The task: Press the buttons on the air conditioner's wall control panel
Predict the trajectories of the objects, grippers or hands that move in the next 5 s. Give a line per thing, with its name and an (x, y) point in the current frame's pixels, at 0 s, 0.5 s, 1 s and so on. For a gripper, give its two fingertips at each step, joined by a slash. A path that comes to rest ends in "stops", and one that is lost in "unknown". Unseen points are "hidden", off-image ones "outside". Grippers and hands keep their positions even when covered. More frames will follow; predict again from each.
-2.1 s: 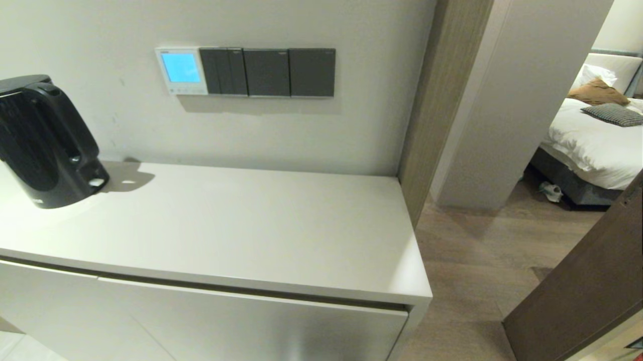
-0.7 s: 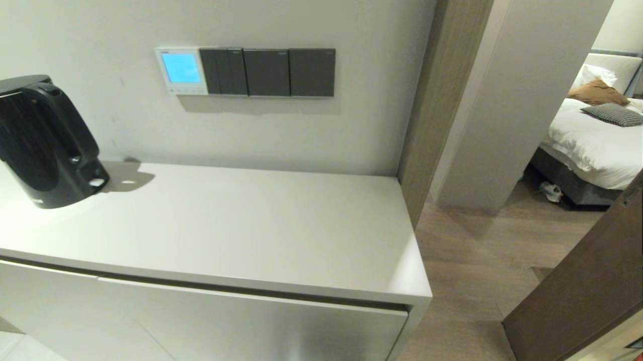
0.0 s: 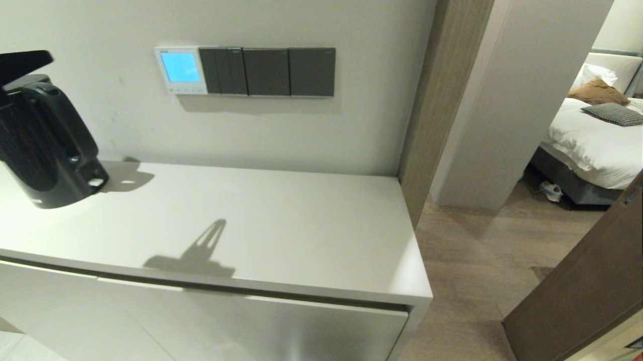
robot's left gripper: (42, 58)/(43, 57) (163, 70)/(164, 70) (188, 94)/(188, 94) (195, 86)/(195, 86) (197, 86)/(198, 86) (198, 90)/(199, 90) (201, 95)/(202, 94) (202, 96)/(203, 96) (202, 96)/(203, 95) (197, 96)/(198, 95) (181, 91)/(182, 91)

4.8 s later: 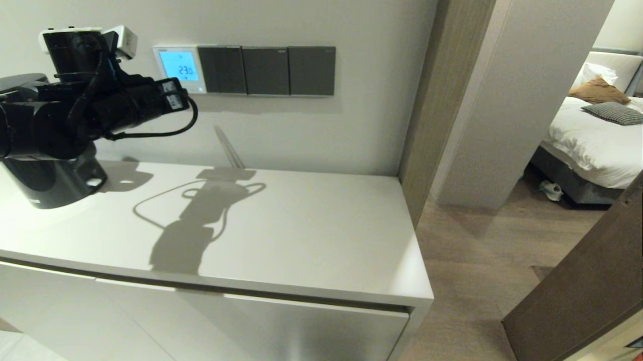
robot's left gripper: (184, 91)/(185, 91) (180, 91)/(181, 90) (173, 89)/(174, 89) (169, 90)/(170, 89) (171, 91)/(172, 91) (174, 91)/(174, 91) (183, 93)/(184, 93) stops

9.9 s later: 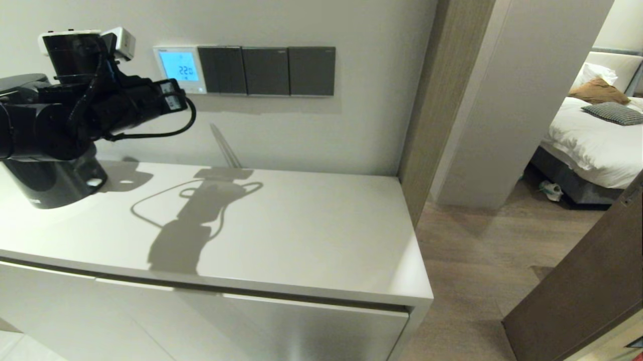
robot's left gripper: (180, 92)/(181, 92) (180, 91)/(181, 91) (182, 92)/(183, 92) (185, 94)/(185, 93) (181, 94)/(181, 94) (139, 79)/(140, 79) (17, 111)/(18, 111) outside outside outside outside

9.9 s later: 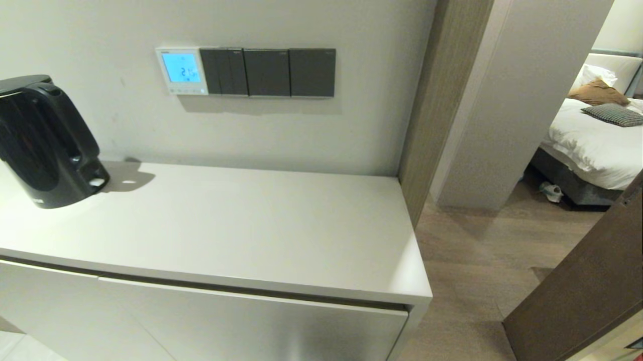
robot's left gripper: outside outside (96, 88)/(97, 88) (159, 70)/(160, 70) (174, 72)/(175, 72) (185, 83)/(186, 83) (191, 88)/(192, 88) (197, 91)/(198, 90) stops

